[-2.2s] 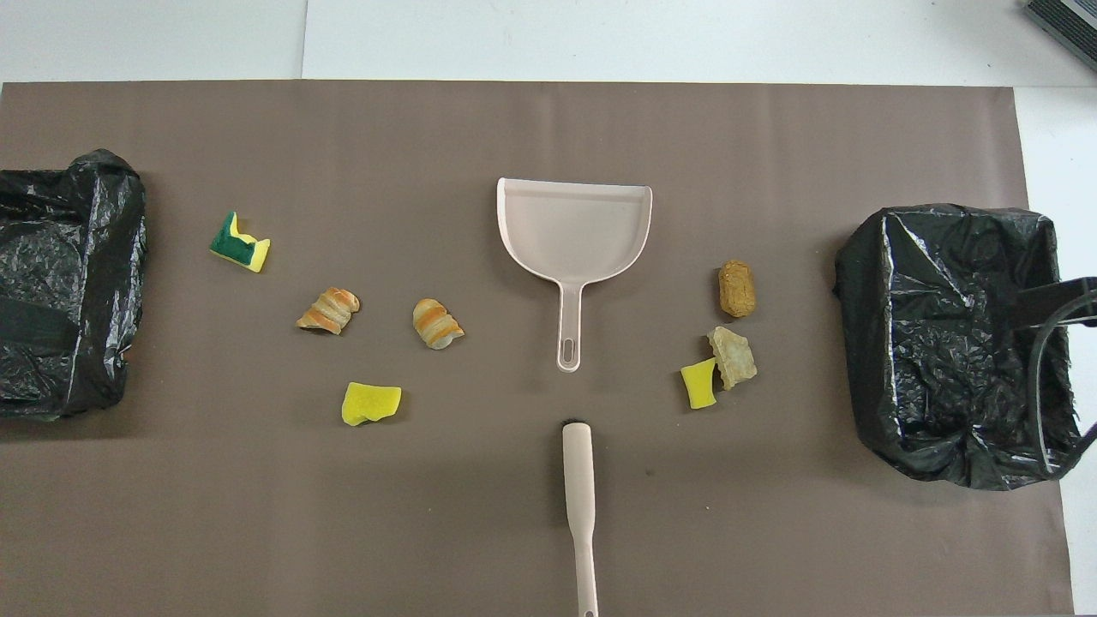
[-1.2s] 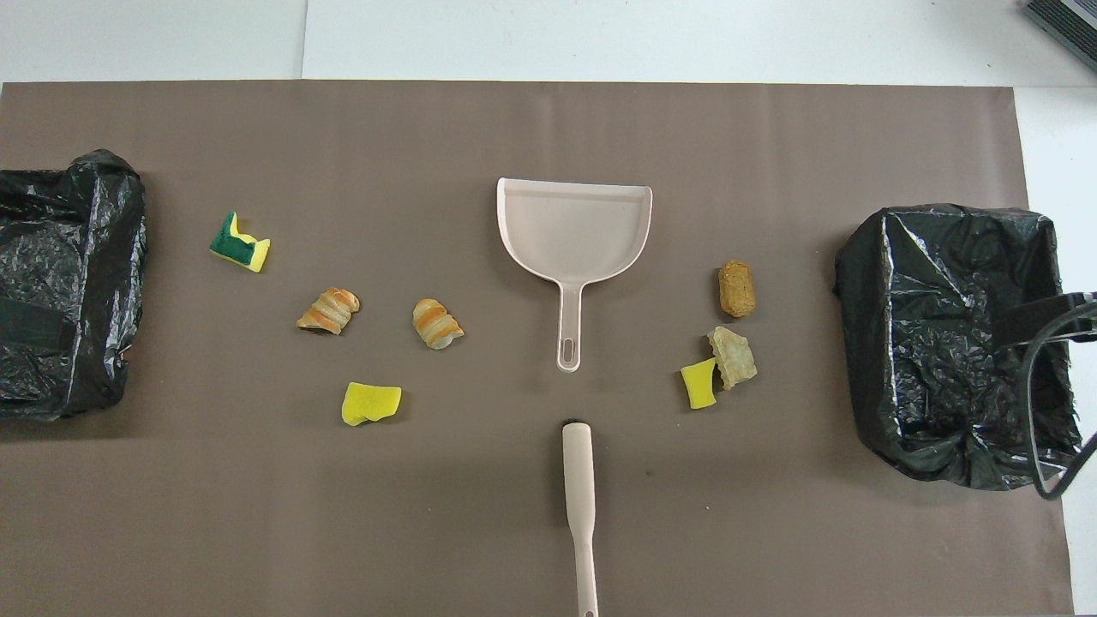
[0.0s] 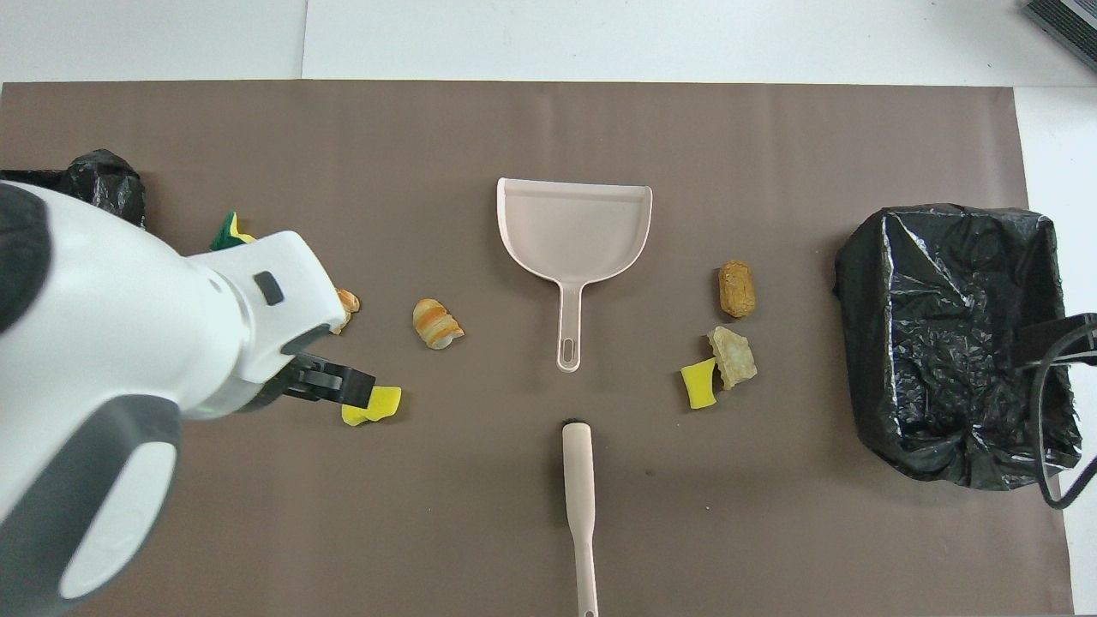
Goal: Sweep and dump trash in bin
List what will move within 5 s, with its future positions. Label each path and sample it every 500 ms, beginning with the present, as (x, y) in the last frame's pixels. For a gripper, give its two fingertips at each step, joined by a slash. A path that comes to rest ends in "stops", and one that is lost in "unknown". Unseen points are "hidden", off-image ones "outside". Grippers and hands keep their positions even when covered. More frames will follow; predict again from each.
beige dustpan: (574, 236) (574, 236) (574, 236) (574, 236) (574, 236) (574, 236) (574, 236) (576, 237) (581, 240) (585, 227) (590, 256)
beige hand brush: (581, 518) (581, 518) (581, 518) (581, 518) (581, 518) (563, 512) (492, 476) (433, 415) (389, 416) (373, 397) (265, 332)
rounded croissant piece: (437, 322) (437, 322) (437, 322) (437, 322) (437, 322) (437, 322) (434, 320) (412, 313) (370, 307) stops
robot's left gripper: (451, 423)/(367, 407) (584, 512)/(510, 501) (622, 560)/(555, 552) (608, 567)/(561, 561) (602, 567)/(564, 563) (578, 560)/(559, 559) (497, 504)/(479, 506) (444, 453)/(425, 457) (409, 444)/(390, 449) (338, 401)/(318, 404) (199, 322)/(178, 322)
robot's right gripper: outside/(1021, 354) outside/(1021, 354) (1086, 357)/(982, 353) (869, 302)/(780, 288) (641, 302)/(569, 281) (613, 326)/(548, 313) (604, 337)/(542, 324) (586, 340)/(557, 334) (585, 334)/(562, 333) (679, 313)/(657, 323) (713, 310)/(706, 334)

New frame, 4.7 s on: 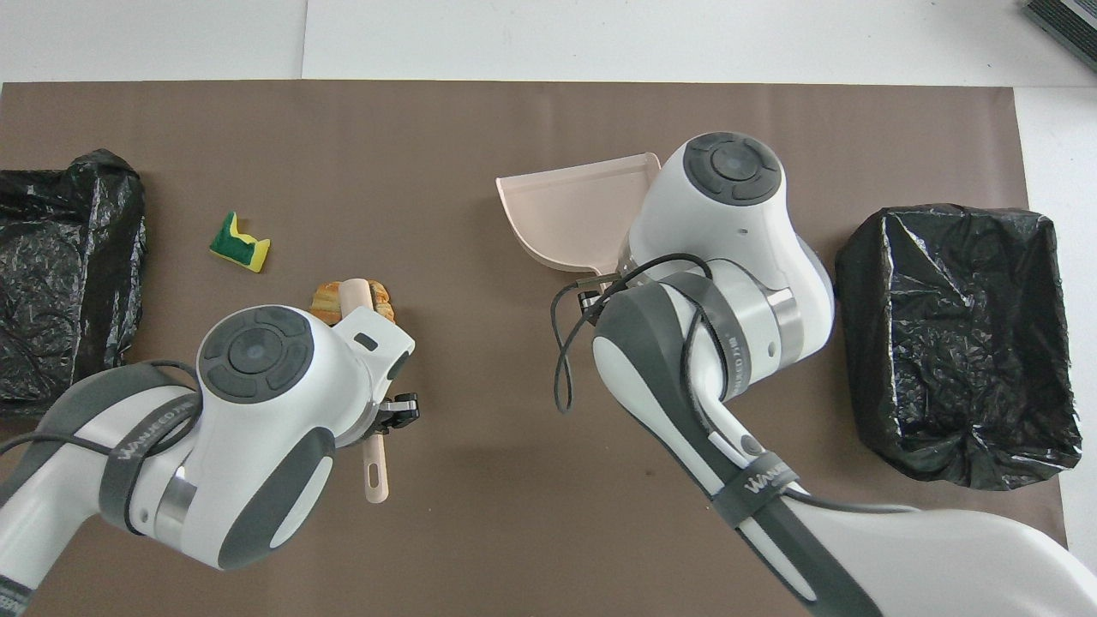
beige dustpan: (586, 221) (591, 274) (581, 343) (582, 371) (578, 363) (568, 360) stops
beige hand brush: (365, 387) (215, 304) (207, 283) (225, 283) (281, 308) (283, 343) (258, 356) (295, 358) (451, 407) (510, 441) (436, 497)
green and yellow sponge piece: (240, 245) (240, 245) (246, 266) (268, 288) (320, 320) (332, 344) (314, 349) (333, 355) (476, 414) (560, 412) (564, 411)
pointed croissant piece: (327, 307) (327, 307) (327, 307) (327, 307) (358, 321) (395, 333) (396, 333) (396, 333) (508, 351) (565, 359) (567, 360)
rounded croissant piece: (372, 307) (372, 307) (372, 307) (372, 307) (396, 306) (426, 303) (427, 303) (427, 303) (493, 302) (504, 308) (504, 308)
robot's left gripper: (283, 377)/(262, 378) (182, 293)/(160, 292) (189, 289)/(169, 285) (249, 329)/(231, 323) (316, 358)/(297, 352) (276, 381)/(256, 379) (269, 393)/(250, 393) (370, 398)/(352, 397) (472, 451)/(455, 448) (521, 496)/(502, 494) (426, 534)/(405, 536)
robot's right gripper: (705, 313)/(687, 330) (704, 317)/(701, 341) (685, 363)/(685, 387) (706, 369)/(703, 393) (682, 350)/(679, 373) (682, 358)/(680, 381) stops

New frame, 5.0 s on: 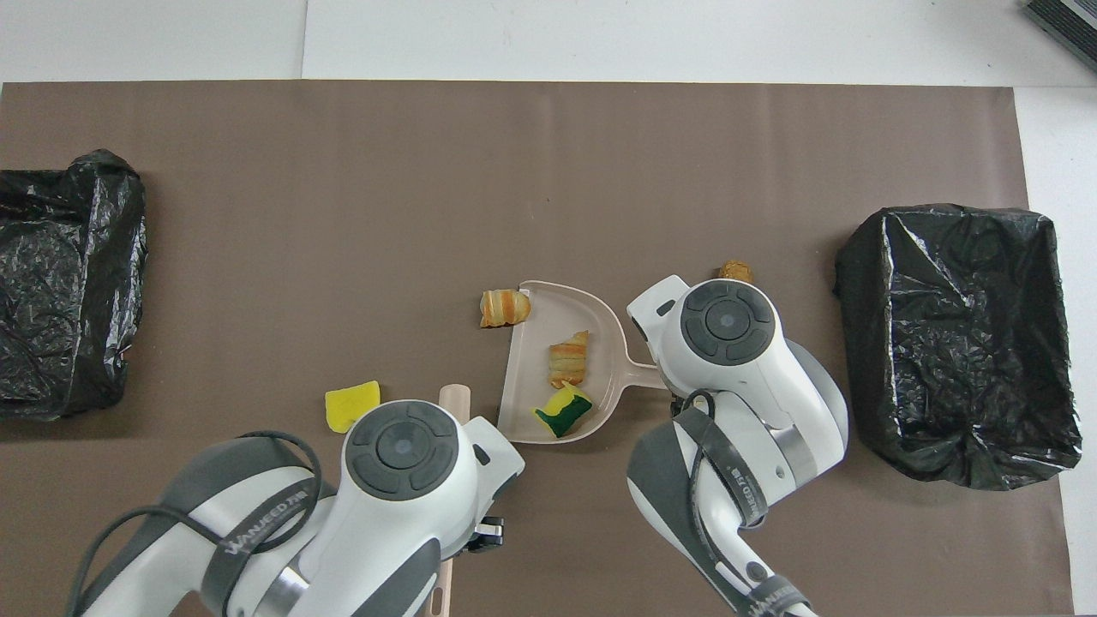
beige dustpan: (566, 362) (566, 362) (566, 362) (566, 362) (566, 362) (566, 362) (566, 362) (566, 362) (566, 362) (573, 356) (585, 346)
beige hand brush: (447, 497) (320, 493) (307, 481) (358, 459) (489, 427) (466, 394) (410, 345) (394, 305) (453, 351) (455, 376) (434, 384)
pointed croissant piece: (567, 360) (567, 360) (567, 360) (567, 360) (572, 359) (581, 358) (581, 358) (581, 358) (591, 375) (597, 373) (607, 364)
rounded croissant piece: (504, 308) (504, 308) (504, 308) (504, 308) (508, 307) (509, 297) (497, 288) (497, 288) (536, 323) (550, 326) (560, 317)
large yellow sponge piece: (351, 405) (351, 405) (351, 405) (398, 391) (530, 351) (540, 346) (537, 346) (537, 346) (546, 362) (553, 360) (563, 349)
robot's left gripper: (440, 537)/(418, 538) (308, 525)/(286, 530) (345, 495)/(327, 501) (471, 453)/(454, 457) (512, 461)/(494, 460) (450, 416)/(432, 412) (378, 353)/(362, 346) (385, 329)/(372, 319) (437, 398)/(424, 387) (462, 437)/(446, 428) (428, 419)/(410, 413)
robot's right gripper: (682, 366)/(678, 388) (682, 366)/(678, 388) (682, 366)/(678, 388) (682, 366)/(678, 388) (682, 366)/(678, 388) (682, 366)/(678, 388) (682, 366)/(678, 388) (682, 366)/(679, 388) (682, 366)/(679, 388) (682, 366)/(679, 389) (701, 352)/(697, 374)

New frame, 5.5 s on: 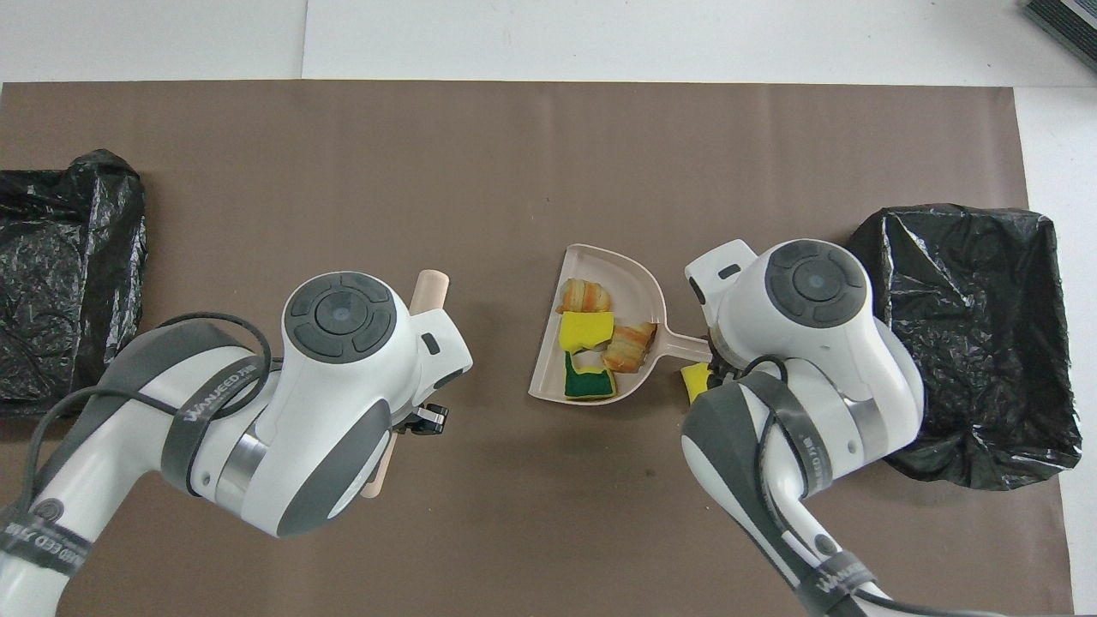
beige dustpan: (609, 327) (743, 263) (870, 254) (1001, 282) (1078, 326) (1067, 327) (1077, 333) (1062, 298) (869, 232) (665, 242) (528, 270)
beige hand brush: (403, 379) (467, 498) (514, 539) (518, 550) stops
green and yellow sponge piece: (588, 379) (709, 319) (829, 312) (963, 340) (1049, 384) (943, 387) (917, 334) (917, 334) (917, 334) hidden (917, 334)
pointed croissant piece: (629, 346) (759, 290) (883, 285) (1014, 317) (1083, 360) (994, 357) (967, 396) (967, 396) (967, 396) hidden (967, 396)
rounded croissant piece: (583, 298) (709, 230) (831, 217) (965, 243) (1049, 284) (968, 280) (943, 262) (943, 262) hidden hidden (943, 262)
large yellow sponge piece: (586, 329) (713, 265) (837, 255) (970, 282) (1049, 325) (949, 337) (920, 401) (920, 401) (920, 401) hidden (920, 401)
robot's left gripper: (389, 451)/(369, 448) (487, 548)/(467, 549) (532, 598)/(513, 599) (531, 605)/(512, 606) (562, 558)/(499, 561) (456, 400)/(376, 393) (258, 332)/(157, 315) (199, 303)/(95, 287) (151, 302)/(45, 288) (128, 298)/(21, 288) (126, 298)/(19, 288)
robot's right gripper: (787, 313)/(780, 336) (868, 280)/(861, 305) (1041, 287)/(1034, 313) outside outside outside outside outside (973, 320)/(941, 334) (686, 327)/(658, 330) (525, 362)/(500, 362)

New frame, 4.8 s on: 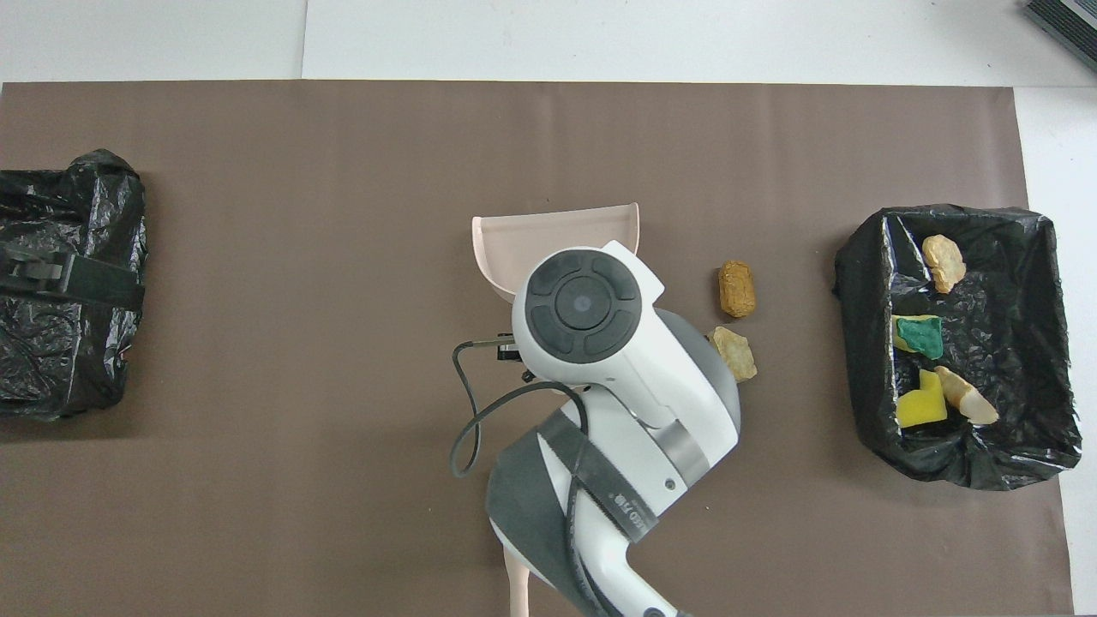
beige dustpan: (559, 266) (479, 276) (484, 261) (485, 259) (485, 259) (485, 259) (485, 259) (486, 259) (496, 256) stops
beige hand brush: (518, 550) hidden (518, 550) (518, 550) (518, 550) (518, 550) (518, 550) (518, 550) (519, 551) (560, 543) (632, 511)
robot's left gripper: (126, 298)/(19, 288) (126, 298)/(19, 288) (126, 299)/(20, 289) (127, 298)/(21, 288) (207, 271)/(109, 258) (423, 287)/(347, 277) (511, 314)/(448, 306) (513, 322)/(458, 314) (491, 323)/(469, 320) (449, 300)/(430, 289) (417, 297)/(405, 278)
robot's right gripper: (570, 351)/(544, 351) (485, 365)/(461, 365) (501, 348)/(464, 348) (573, 340)/(501, 332) (588, 504)/(502, 504) outside outside outside outside outside (645, 596)/(624, 595)

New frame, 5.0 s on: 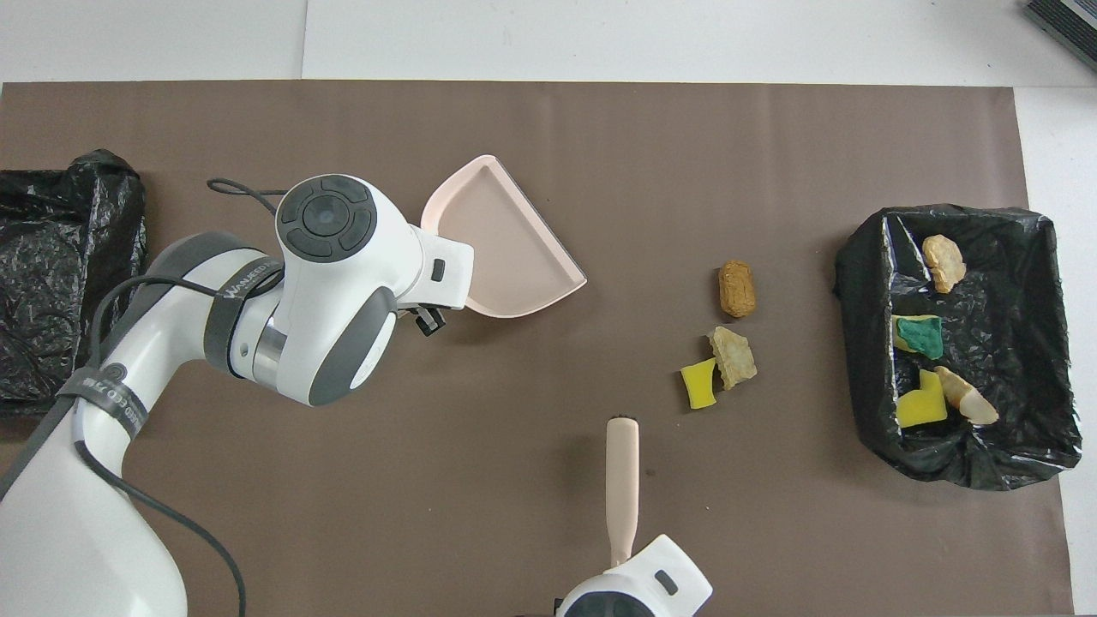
beige dustpan: (490, 245) (490, 296) (512, 361) (514, 385) (503, 388) (496, 386) (488, 379) (483, 376) stops
beige hand brush: (622, 521) (733, 409) (801, 369) (760, 392) (669, 429) (623, 448) (672, 408) (761, 325) (750, 335) (652, 400) (596, 432)
small yellow sponge piece with green backing: (699, 384) (699, 384) (699, 384) (694, 384) (575, 415) (485, 417) (480, 393) (476, 390) stops
pale bread chunk: (732, 357) (732, 357) (732, 357) (720, 357) (622, 394) (561, 415) (561, 411) stops
brown nugget: (737, 288) (737, 288) (737, 288) (719, 285) (715, 286) (715, 286) (715, 286) (715, 286) (678, 304) (595, 339) (554, 350)
robot's left gripper: (421, 298)/(408, 279) (403, 316)/(399, 293) (427, 372)/(425, 348) (426, 394)/(426, 371) (414, 398)/(412, 375) (411, 400)/(410, 377) (393, 393)/(390, 370) stops
robot's right gripper: (633, 608)/(612, 606) (762, 478)/(742, 482) (823, 438)/(802, 440) (779, 456)/(761, 458) (690, 502)/(672, 505) (606, 534)/(588, 536) (734, 469)/(713, 472) (827, 361)/(809, 370) (782, 391)/(766, 399) (681, 465)/(664, 469) (582, 513)/(564, 514)

